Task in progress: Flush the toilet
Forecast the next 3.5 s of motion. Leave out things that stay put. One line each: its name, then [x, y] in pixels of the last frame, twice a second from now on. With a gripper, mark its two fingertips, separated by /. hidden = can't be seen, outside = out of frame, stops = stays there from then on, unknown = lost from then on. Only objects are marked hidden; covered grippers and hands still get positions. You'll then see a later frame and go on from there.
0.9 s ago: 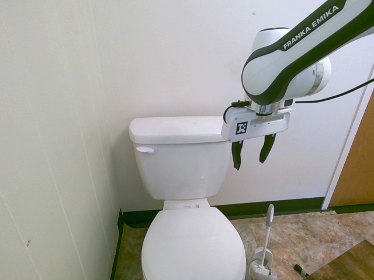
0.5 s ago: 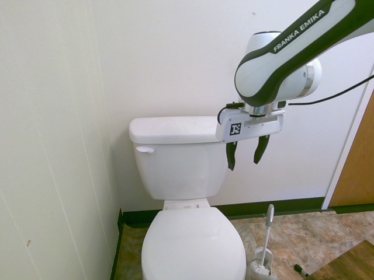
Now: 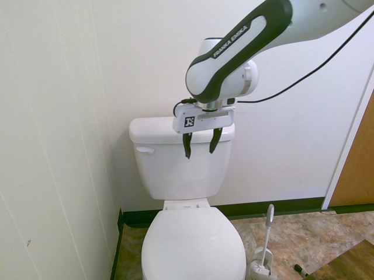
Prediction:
robot gripper: [188, 159]/[211, 153] [169, 155]/[192, 150] [152, 150]/[172, 146] [142, 150]/[155, 148] [140, 148]/[143, 147] [140, 148]/[142, 147] [143, 154]/[145, 154] [144, 151]/[146, 151]

